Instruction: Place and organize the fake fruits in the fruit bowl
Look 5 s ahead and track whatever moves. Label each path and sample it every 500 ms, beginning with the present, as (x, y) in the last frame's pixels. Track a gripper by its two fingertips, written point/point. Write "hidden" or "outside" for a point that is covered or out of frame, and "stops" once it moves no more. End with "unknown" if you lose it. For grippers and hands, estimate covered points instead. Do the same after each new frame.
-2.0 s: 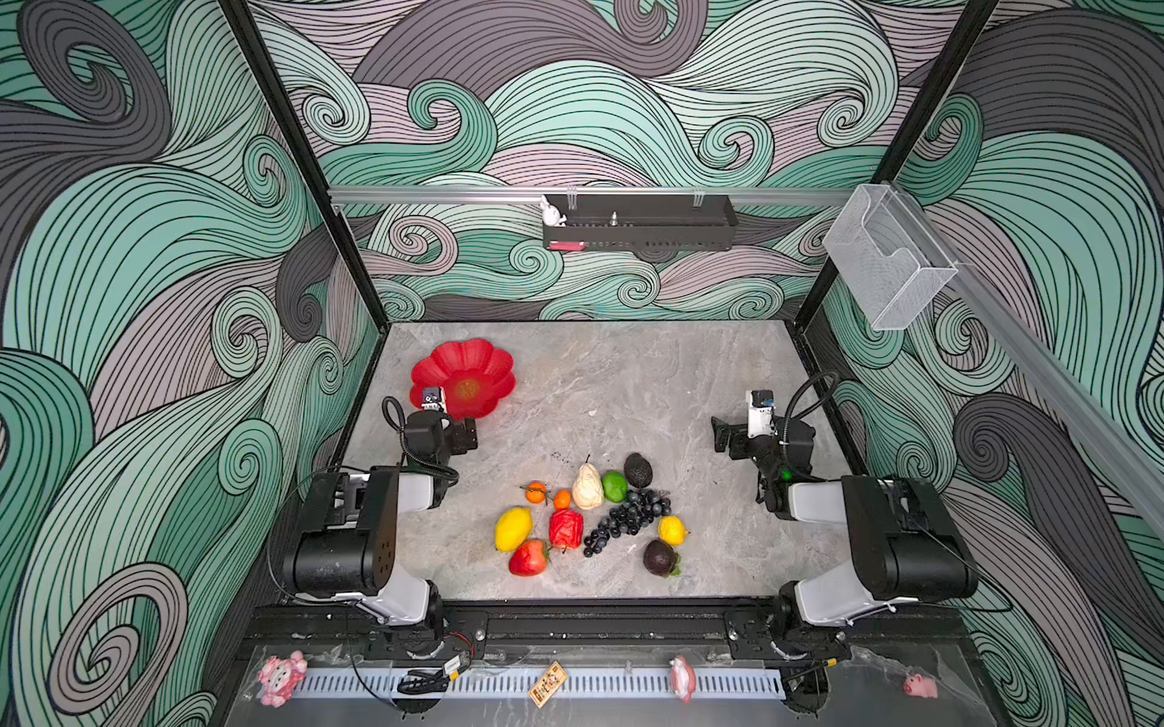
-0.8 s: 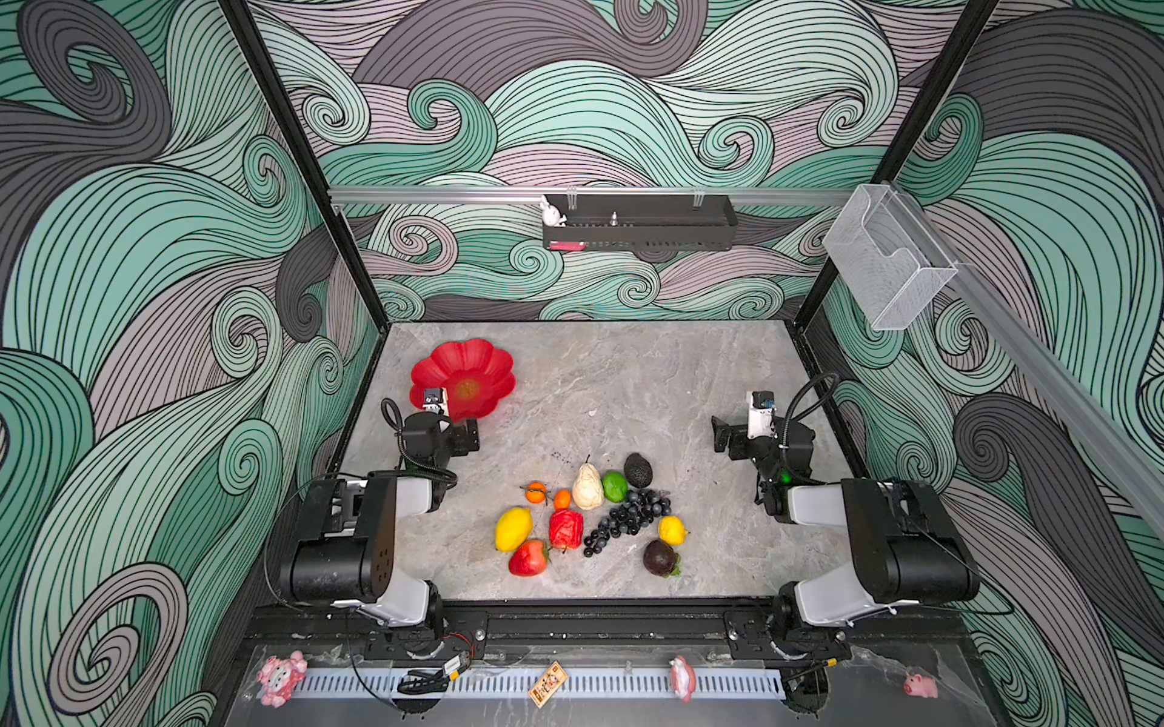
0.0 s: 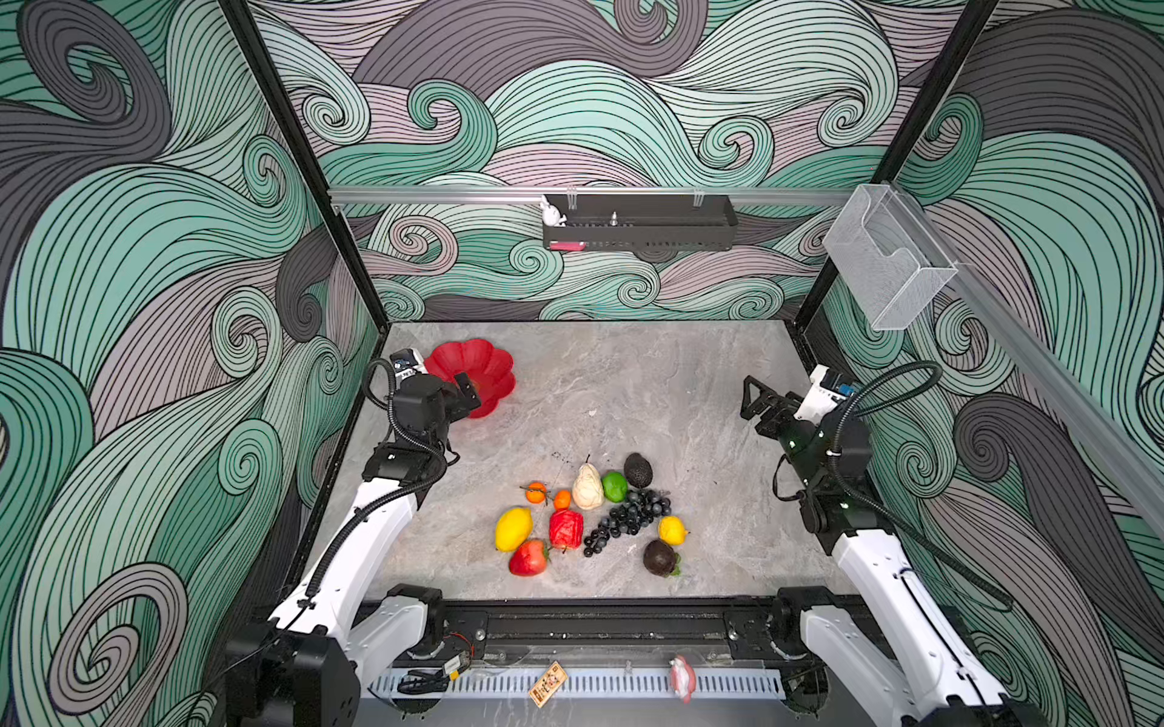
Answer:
red flower-shaped bowl: (462, 378) (462, 378) (462, 378) (462, 378) (477, 388) (535, 399) (581, 410) stops
robot's left gripper: (419, 394)/(464, 375) (460, 382)/(500, 372) (489, 392)/(518, 394) (506, 391)/(514, 393) (520, 391)/(521, 392) (586, 415)/(587, 416) (624, 425)/(626, 427) (616, 420)/(635, 430) (523, 447)/(562, 453) (480, 475)/(524, 473) (473, 473)/(518, 470)
robot's right gripper: (746, 379)/(785, 394) (717, 419)/(751, 435) (705, 455)/(739, 468) (702, 464)/(735, 477) (703, 467)/(737, 480) (723, 472)/(761, 489) (728, 474)/(767, 493) (723, 479)/(762, 498) (692, 487)/(731, 498) (650, 480)/(688, 480) (621, 486)/(660, 479)

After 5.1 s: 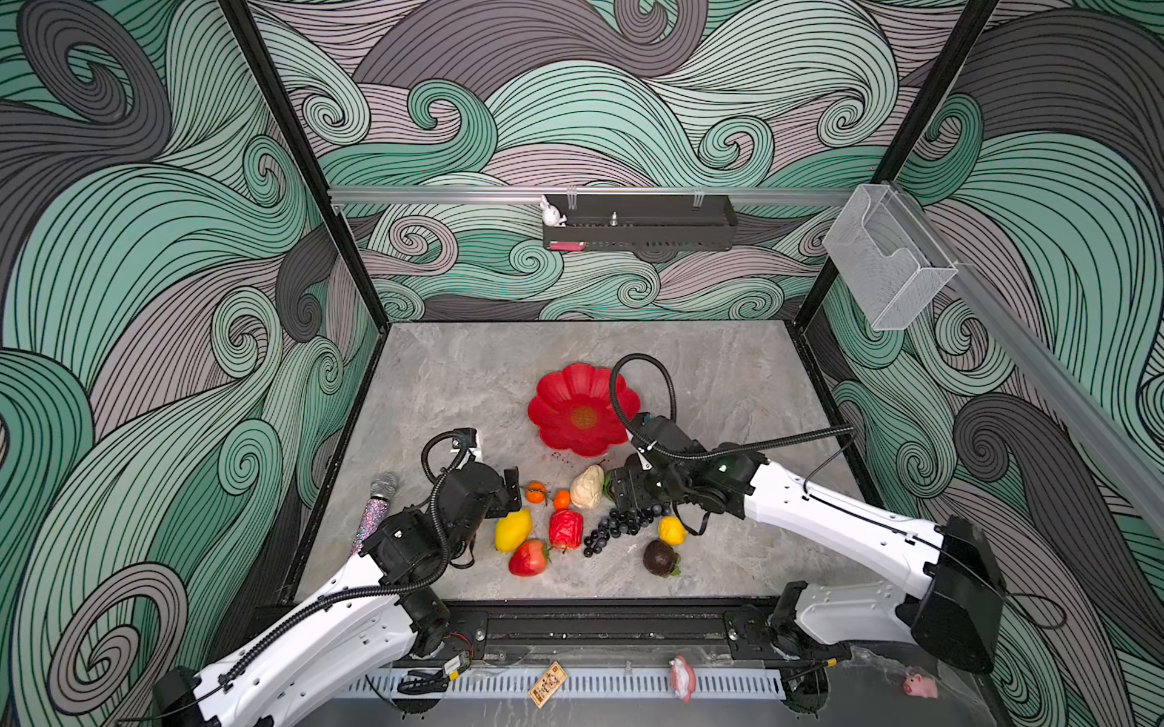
robot's left gripper: (470, 474)/(516, 470) (447, 479)/(496, 472) (441, 483)/(491, 475) (443, 483)/(492, 476) (448, 482)/(497, 475) (459, 478)/(508, 473) (535, 471)/(577, 474) (561, 479)/(596, 481) (572, 481)/(595, 482) (568, 441)/(591, 441) (565, 386)/(587, 386)
robot's right gripper: (609, 489)/(650, 481) (584, 495)/(625, 494) (568, 494)/(605, 495) (564, 493)/(599, 493) (569, 485)/(601, 485) (581, 485)/(607, 482) (583, 497)/(603, 481) (573, 499)/(590, 478) (572, 500)/(588, 478) (594, 491)/(632, 464) (647, 511)/(687, 493)

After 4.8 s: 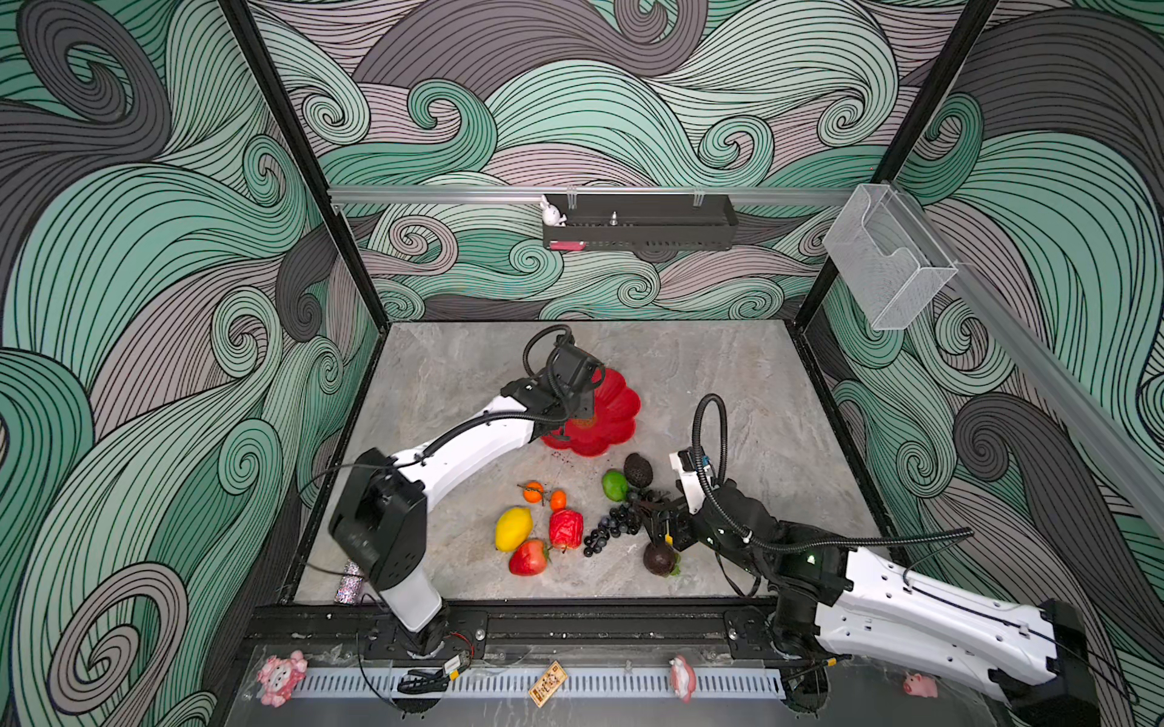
robot's left gripper: (562, 393)/(585, 394) (566, 379)/(587, 380) (568, 386)/(588, 385) (570, 387)/(594, 385) (566, 397)/(597, 395) (562, 395)/(601, 392) (563, 402)/(604, 400) (530, 444)/(572, 436) (508, 477)/(551, 469) (514, 482)/(556, 474) (520, 488)/(561, 482)
robot's right gripper: (635, 505)/(675, 485) (656, 517)/(696, 501) (658, 521)/(698, 505) (658, 521)/(698, 506) (658, 521)/(698, 506) (658, 523)/(698, 508) (662, 530)/(703, 517) (669, 547)/(708, 537) (661, 567)/(698, 559) (649, 569)/(683, 558) (641, 571)/(675, 558)

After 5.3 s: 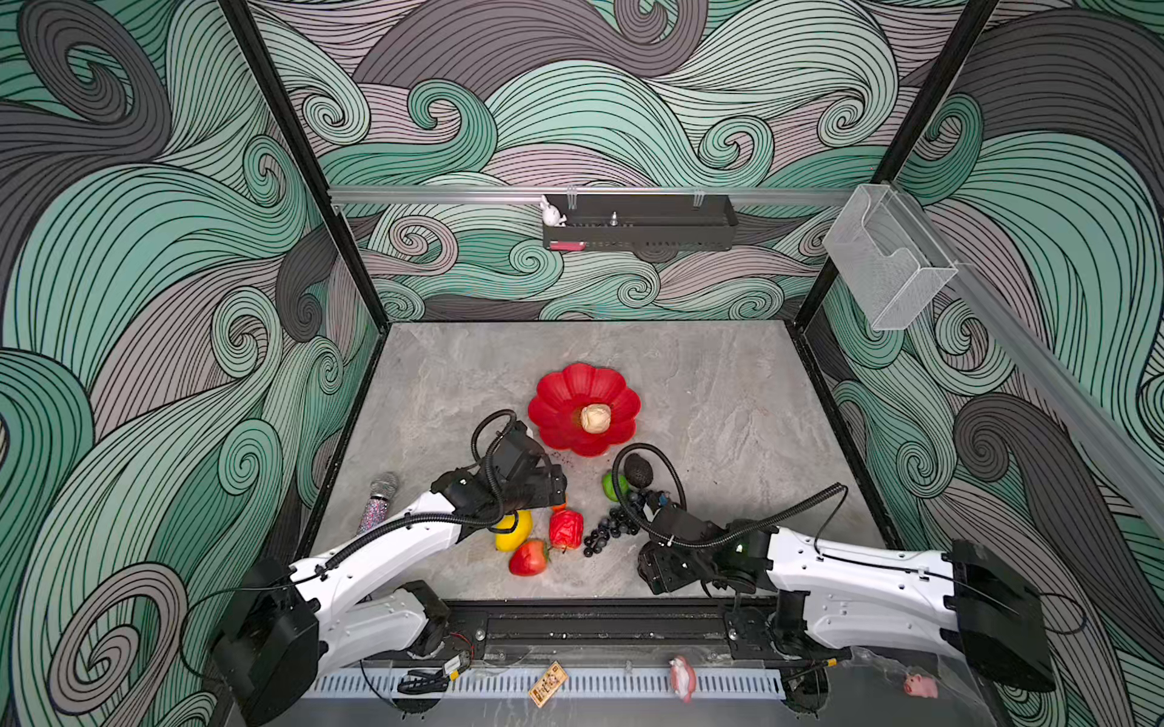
dark purple mangosteen: (655, 560) (637, 538) (618, 518) (597, 500) (588, 489) (580, 477) (573, 468) stops
robot's left gripper: (523, 487)/(564, 482) (541, 487)/(581, 482) (563, 489)/(597, 486) (566, 493)/(594, 490) (572, 493)/(594, 490) (571, 487)/(592, 483) (557, 475)/(571, 461) stops
robot's right gripper: (640, 572)/(671, 559) (642, 563)/(663, 549) (592, 527)/(610, 507) (576, 512)/(593, 491) (577, 505)/(594, 486) (573, 501)/(602, 472) (592, 489)/(614, 466) (585, 481)/(594, 469) stops

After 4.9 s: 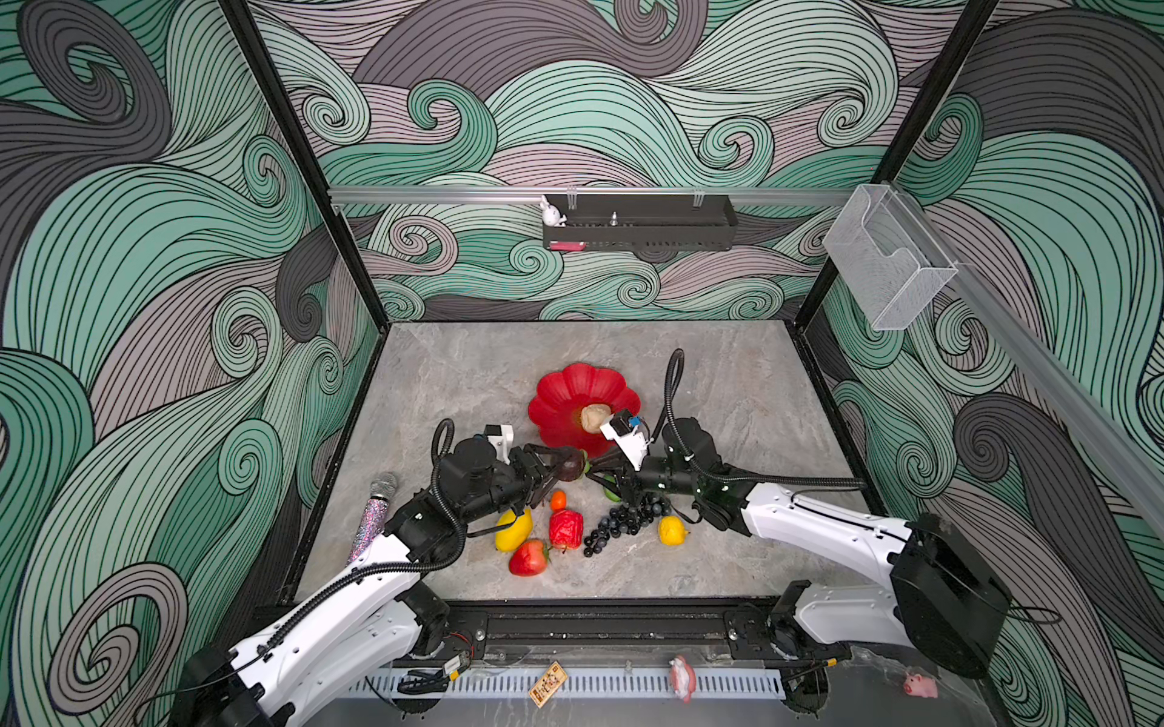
dark purple mangosteen: (569, 463) (572, 467) (576, 454) (581, 433) (575, 431) hidden hidden hidden hidden (567, 420) (567, 420)
robot's left gripper: (561, 474)/(569, 456) (564, 478)/(573, 460) (545, 478)/(563, 449) (472, 473)/(505, 449) (429, 485)/(469, 463) (416, 487)/(459, 466) stops
robot's right gripper: (585, 472)/(589, 465) (590, 475)/(592, 472) (596, 465)/(598, 462) (601, 438)/(604, 436) (588, 431)/(590, 429) (588, 427)/(590, 424) (586, 423)/(587, 420) (581, 424)/(585, 411) (578, 423)/(585, 407) (594, 397)/(617, 384) (593, 401)/(627, 399)

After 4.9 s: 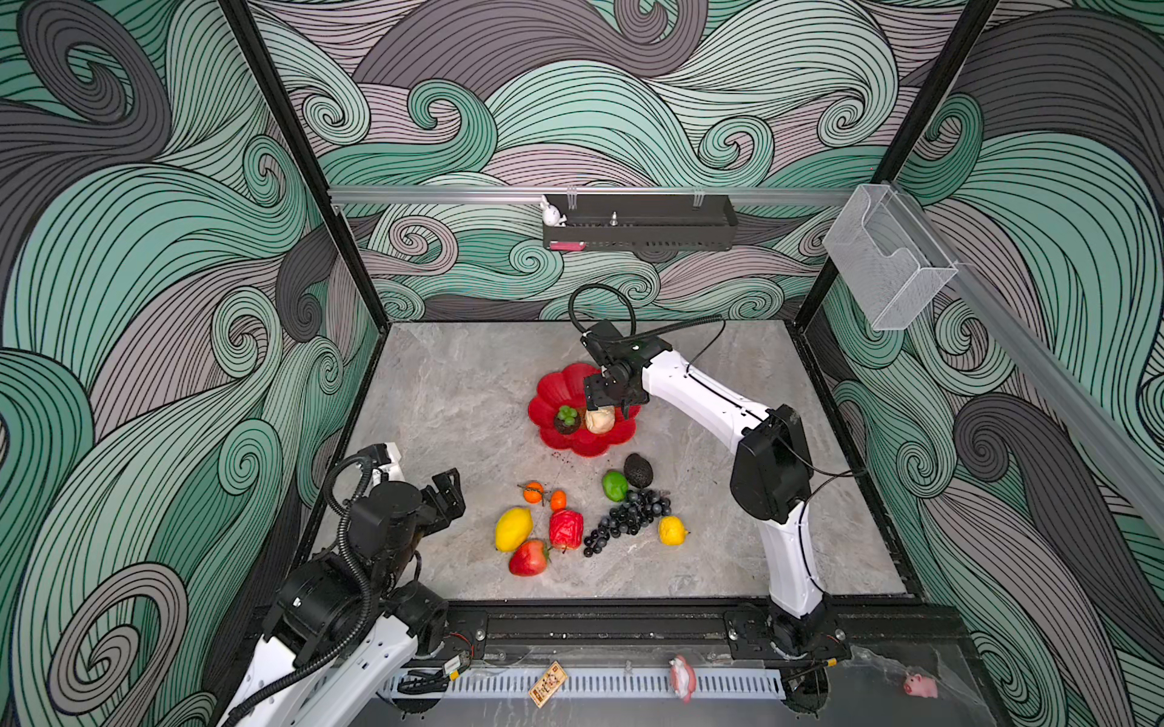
cream pear: (600, 418) (599, 420) (598, 420) (598, 420) (603, 420) (602, 409) (589, 403) (575, 403) stops
robot's left gripper: (412, 491)/(457, 472) (412, 490)/(457, 471) (412, 490)/(457, 471) (412, 490)/(457, 471) (418, 489)/(462, 471) (468, 449)/(512, 435) (534, 407)/(567, 388) (559, 399)/(584, 379) (564, 402)/(582, 388) (566, 399)/(580, 389) (558, 389)/(572, 380)
robot's right gripper: (594, 400)/(629, 396) (588, 406)/(625, 408) (586, 414)/(621, 416) (588, 413)/(617, 414) (591, 413)/(616, 413) (594, 396)/(618, 392) (580, 407)/(600, 398) (566, 407)/(584, 395) (565, 407)/(582, 394) (564, 407)/(583, 393) (583, 403)/(617, 390)

